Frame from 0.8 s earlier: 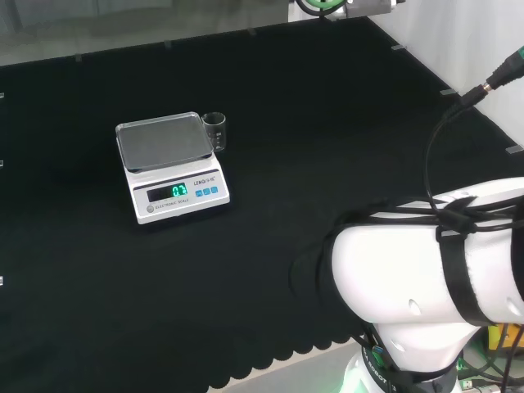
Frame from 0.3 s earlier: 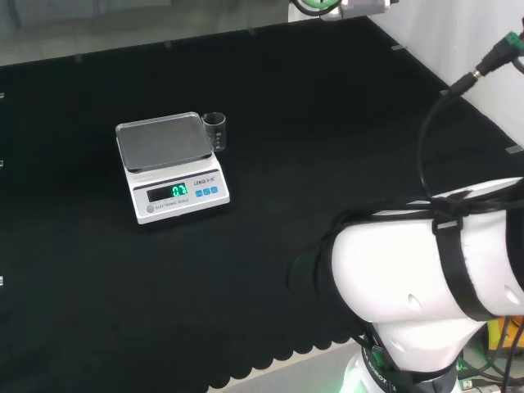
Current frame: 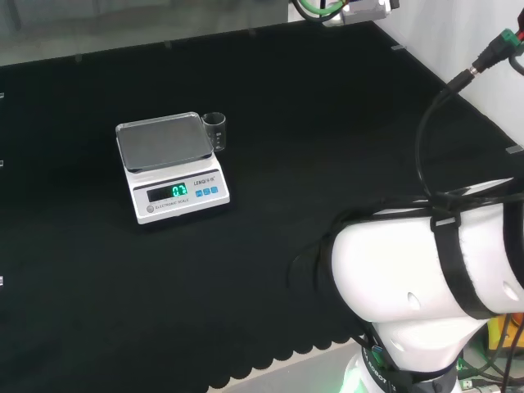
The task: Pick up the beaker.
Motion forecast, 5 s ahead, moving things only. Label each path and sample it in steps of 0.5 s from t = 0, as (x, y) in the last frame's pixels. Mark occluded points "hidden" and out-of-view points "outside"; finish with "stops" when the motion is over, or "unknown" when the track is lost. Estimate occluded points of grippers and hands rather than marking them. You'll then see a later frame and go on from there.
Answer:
robot's hand: outside outside (252, 29) (235, 48) (220, 65) (204, 79) (198, 87) (208, 116) (219, 120) (219, 123) (209, 112)

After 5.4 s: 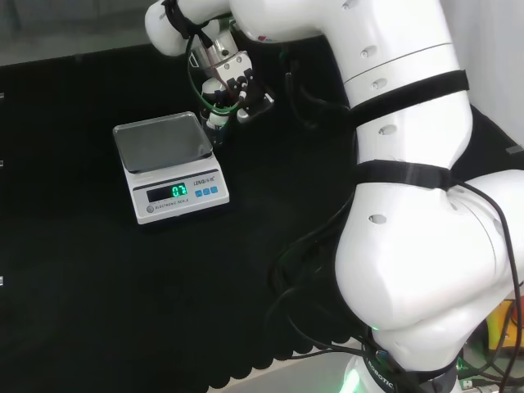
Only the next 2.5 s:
small clear glass beaker: (214, 132) (215, 131) (219, 130) (222, 119) (221, 107) (213, 97)
robot's hand: (207, 115) (213, 127) (218, 128) (221, 117) (222, 104) (214, 96)

